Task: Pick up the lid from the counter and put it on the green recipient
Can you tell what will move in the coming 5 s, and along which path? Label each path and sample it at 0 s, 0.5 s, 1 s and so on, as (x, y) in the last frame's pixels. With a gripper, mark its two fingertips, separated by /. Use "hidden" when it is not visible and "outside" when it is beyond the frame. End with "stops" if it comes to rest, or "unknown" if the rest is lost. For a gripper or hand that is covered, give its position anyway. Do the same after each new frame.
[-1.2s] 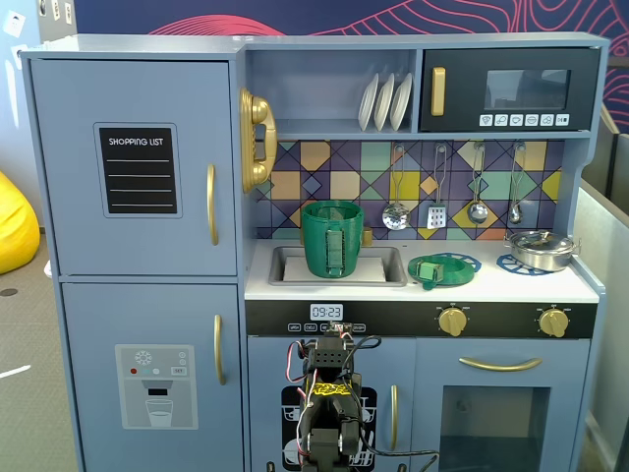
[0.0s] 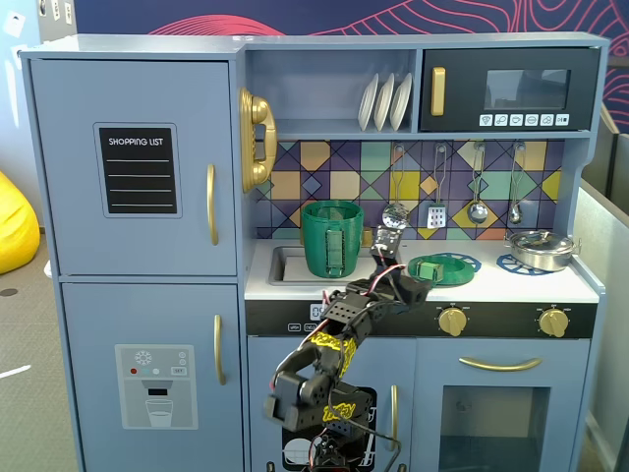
green plastic lid: (440, 270) (440, 270) (442, 270) (439, 246) (411, 224) (371, 213) (331, 202) (332, 206) stops
black robot gripper: (411, 281)/(432, 284) (416, 273)/(442, 276) (422, 270)/(444, 272) (421, 247)/(439, 249) (397, 225)/(415, 226) (362, 214)/(380, 214) (326, 203)/(345, 203) (326, 208)/(346, 208) (323, 205)/(349, 205) (325, 249)/(347, 249) (329, 297)/(344, 297)

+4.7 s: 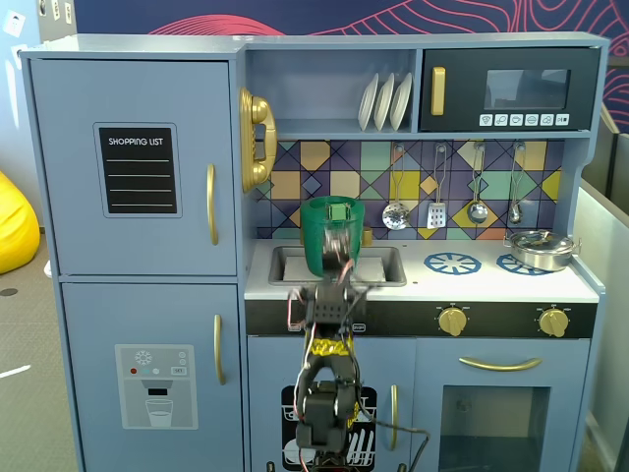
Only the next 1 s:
black robot gripper: (327, 281)/(345, 281) (330, 307)/(343, 307) (333, 332)/(341, 332)

